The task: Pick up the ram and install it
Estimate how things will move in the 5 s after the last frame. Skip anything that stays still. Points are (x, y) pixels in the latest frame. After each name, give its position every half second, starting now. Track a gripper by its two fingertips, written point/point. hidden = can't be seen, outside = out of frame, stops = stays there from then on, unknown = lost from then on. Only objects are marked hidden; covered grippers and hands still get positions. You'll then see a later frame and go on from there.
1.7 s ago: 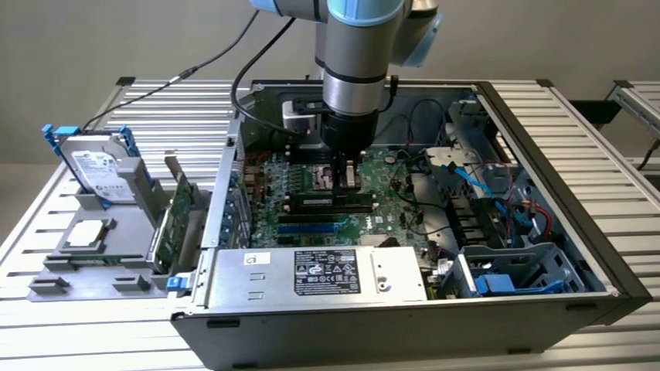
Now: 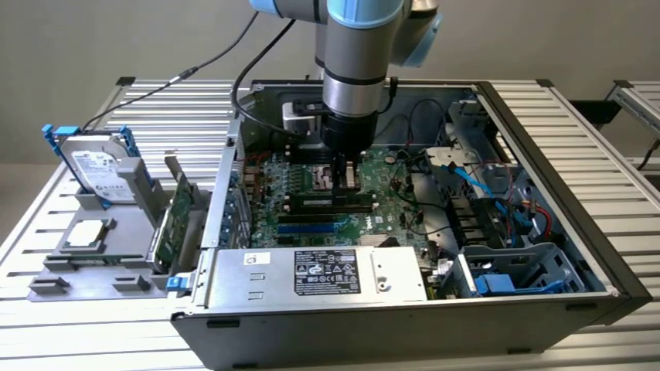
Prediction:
gripper: (338, 201)/(338, 203) (338, 201)/(338, 203) (338, 201)/(338, 203) (338, 201)/(338, 203) (338, 202)/(338, 203) (338, 202)/(338, 204) (338, 203)/(338, 204) (337, 200)/(339, 208) (336, 196)/(340, 211) (336, 190)/(339, 208) (334, 187)/(338, 205)

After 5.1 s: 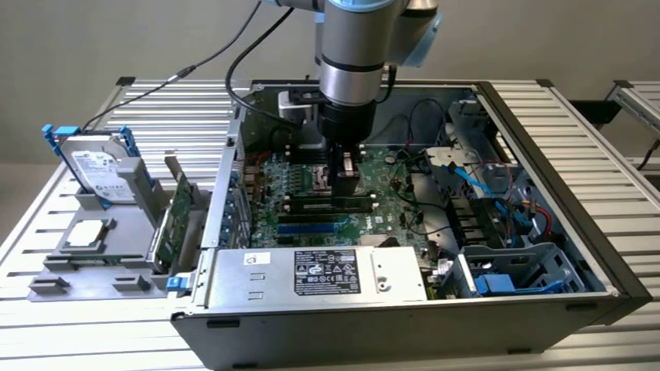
gripper: (334, 186)/(337, 204) (333, 185)/(336, 203) (334, 190)/(335, 198) (334, 194)/(334, 195) (334, 194)/(334, 194) (334, 194)/(334, 194) (334, 196)/(334, 196) (334, 200)/(334, 200) (334, 201)/(334, 202) (334, 194)/(334, 195) (334, 193)/(335, 194)

